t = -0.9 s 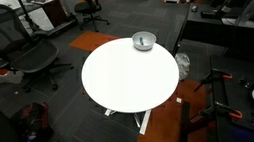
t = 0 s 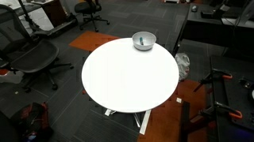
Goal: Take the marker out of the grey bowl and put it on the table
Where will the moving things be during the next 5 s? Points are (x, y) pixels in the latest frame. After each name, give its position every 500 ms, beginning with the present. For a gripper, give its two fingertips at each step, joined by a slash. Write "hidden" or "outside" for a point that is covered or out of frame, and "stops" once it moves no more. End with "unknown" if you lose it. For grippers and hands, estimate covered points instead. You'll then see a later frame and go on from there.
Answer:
gripper: (211, 5)/(215, 16) (204, 0)/(202, 9) outside/(187, 4) (188, 4)/(176, 6) (179, 10)/(165, 11) (167, 19)/(154, 20) (158, 26)/(146, 27) (153, 32)/(141, 33) (150, 35)/(139, 37) (149, 37)/(138, 39) (150, 38)/(139, 41)

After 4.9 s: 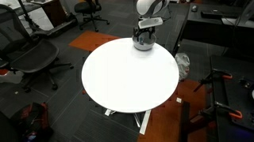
teal and black marker: (142, 41) (142, 41) (143, 42) (142, 40) (142, 35) (144, 38) (150, 52) (153, 64) (153, 71) (153, 75) (152, 79)
gripper: (150, 38)/(139, 41) (149, 40)/(141, 42) (146, 42)/(144, 42) (143, 38)/(140, 39) (140, 29)/(137, 30) (142, 32)/(139, 33) (147, 47)/(144, 48) (149, 58)/(146, 59) (149, 66)/(146, 67) (149, 70)/(147, 71) (151, 71)/(146, 74)

